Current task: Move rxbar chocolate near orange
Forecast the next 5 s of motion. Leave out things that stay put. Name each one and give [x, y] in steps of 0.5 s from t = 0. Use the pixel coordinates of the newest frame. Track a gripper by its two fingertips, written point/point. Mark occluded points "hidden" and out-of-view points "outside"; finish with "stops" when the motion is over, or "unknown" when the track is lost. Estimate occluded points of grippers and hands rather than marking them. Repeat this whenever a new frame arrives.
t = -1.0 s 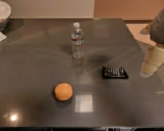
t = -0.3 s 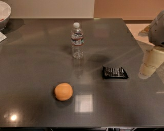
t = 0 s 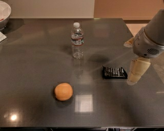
black rxbar chocolate bar: [115, 73] [115, 73] [115, 73] [115, 73] [115, 73] [115, 73] [115, 73] [108, 74] [102, 77] [96, 80] [91, 83]
robot gripper with beige fingers: [130, 83]/[125, 45] [125, 88]/[118, 51] [122, 87]/[115, 56] [119, 84]/[114, 61] [117, 81]/[113, 66] [116, 78]/[113, 68] [115, 77]/[112, 68] [109, 78]/[106, 69] [103, 80]/[99, 71] [97, 82]/[95, 76] [92, 84]/[90, 80]

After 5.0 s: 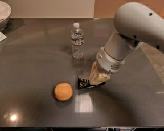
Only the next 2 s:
black rxbar chocolate bar: [91, 83] [89, 85] [88, 86] [87, 87] [87, 88]
robot gripper with beige fingers: [92, 84]/[90, 80] [90, 86]/[88, 82] [89, 88]/[87, 84] [90, 91]/[86, 80] [96, 103]/[83, 70]

